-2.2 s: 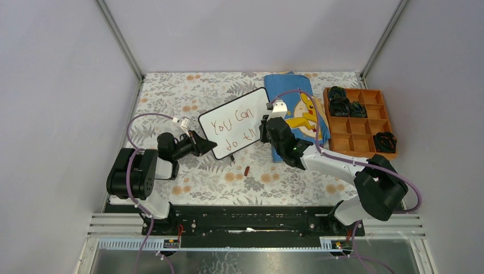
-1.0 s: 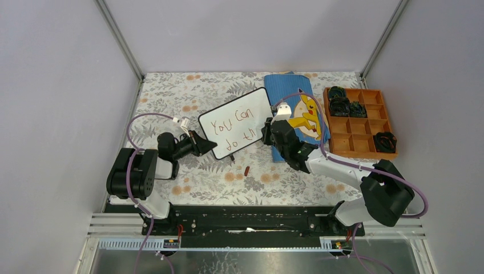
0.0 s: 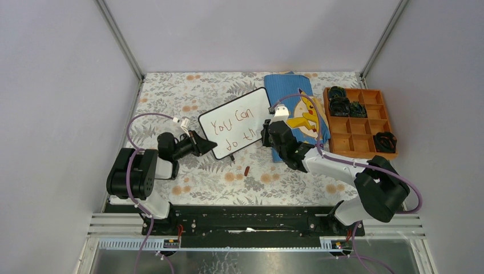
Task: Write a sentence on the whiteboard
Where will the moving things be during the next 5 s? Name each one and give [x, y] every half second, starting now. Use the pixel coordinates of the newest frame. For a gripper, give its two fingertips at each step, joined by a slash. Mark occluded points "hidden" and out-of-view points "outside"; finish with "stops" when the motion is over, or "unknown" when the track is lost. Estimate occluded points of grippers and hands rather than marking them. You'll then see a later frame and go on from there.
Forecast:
white marker pen: [265, 133] [264, 131] [264, 132] [265, 134] [269, 133] [274, 127] [272, 129] stops

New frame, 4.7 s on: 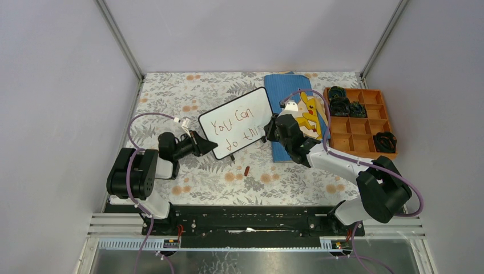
white marker pen: [270, 129] [271, 129] [272, 131] [271, 132] [271, 132] [275, 133] [282, 134] [287, 135] [283, 135] stops
robot's right gripper: [266, 127]/[268, 127] [268, 128]/[270, 128] [270, 130]/[272, 130] [268, 131]/[270, 131] [267, 132]/[269, 132] [270, 129]/[271, 129] [288, 134]/[290, 134] [284, 131]/[285, 131] [279, 131]/[281, 131] stops

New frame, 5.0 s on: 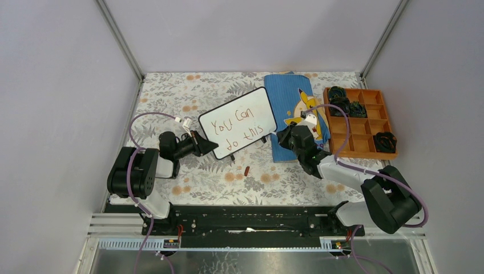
white marker pen: [282, 135] [281, 134] [281, 134] [281, 133] [281, 133] [283, 132] [286, 131] [288, 130] [282, 131] [291, 139] [298, 149]
robot's left gripper: [217, 143]/[218, 143] [218, 143]/[218, 143] [218, 143]/[218, 143] [218, 143]/[218, 143] [218, 143]/[219, 143] [218, 143]/[219, 143] [212, 144]/[221, 144] [182, 131]/[198, 128] [163, 131]/[179, 124] [206, 133]/[225, 134] [212, 138]/[230, 143]
robot's right gripper: [279, 133]/[280, 133] [278, 130]/[279, 131] [278, 131]/[279, 131] [278, 130]/[280, 130] [278, 130]/[280, 131] [280, 127]/[282, 127] [284, 124]/[286, 125] [286, 128]/[288, 129] [280, 127]/[282, 127] [288, 134]/[290, 134] [299, 149]/[301, 149]

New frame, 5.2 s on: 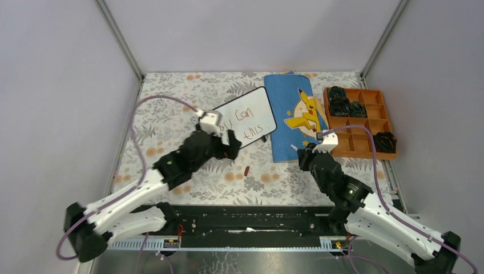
white marker pen: [301, 152] [304, 153] [307, 153] [309, 154] [310, 154] [310, 154] [310, 154] [310, 154] [297, 140] [283, 126] [262, 123]
red marker cap: [247, 171] hidden hidden hidden [247, 171] [247, 171] [247, 171] [246, 170] [238, 142] [229, 113] [218, 93]
robot's left gripper: [223, 139]/[242, 144] [241, 161]/[257, 167] [247, 172]/[256, 175] [244, 169]/[253, 172] [246, 168]/[251, 171] [247, 170]/[249, 171] [246, 169]/[252, 171] [247, 170]/[249, 170] [248, 167]/[248, 167] [241, 121]/[241, 121] [219, 87]/[219, 87]
robot's right gripper: [299, 150]/[301, 150] [304, 152]/[306, 152] [305, 152]/[307, 152] [307, 151]/[309, 151] [308, 151]/[310, 151] [309, 152]/[311, 152] [309, 152]/[311, 152] [310, 152]/[312, 152] [310, 152]/[312, 152] [305, 134]/[307, 134] [258, 115]/[261, 114]

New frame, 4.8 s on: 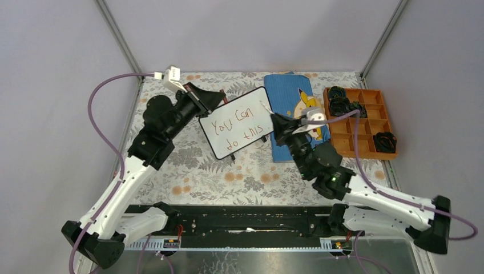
white marker pen: [275, 118] [245, 129] [231, 134] [231, 131] [230, 129] stops
red marker cap: [224, 96] [210, 89] [205, 90] [205, 94] stops
robot's left gripper: [225, 93]/[225, 93] [208, 80]/[208, 80] [205, 90]/[205, 90] [205, 91]/[205, 91] stops
robot's right gripper: [273, 113]/[276, 113] [232, 135]/[235, 134] [230, 135]/[233, 133] [230, 132]/[233, 130] [229, 129]/[232, 127] [227, 129]/[230, 127] stops

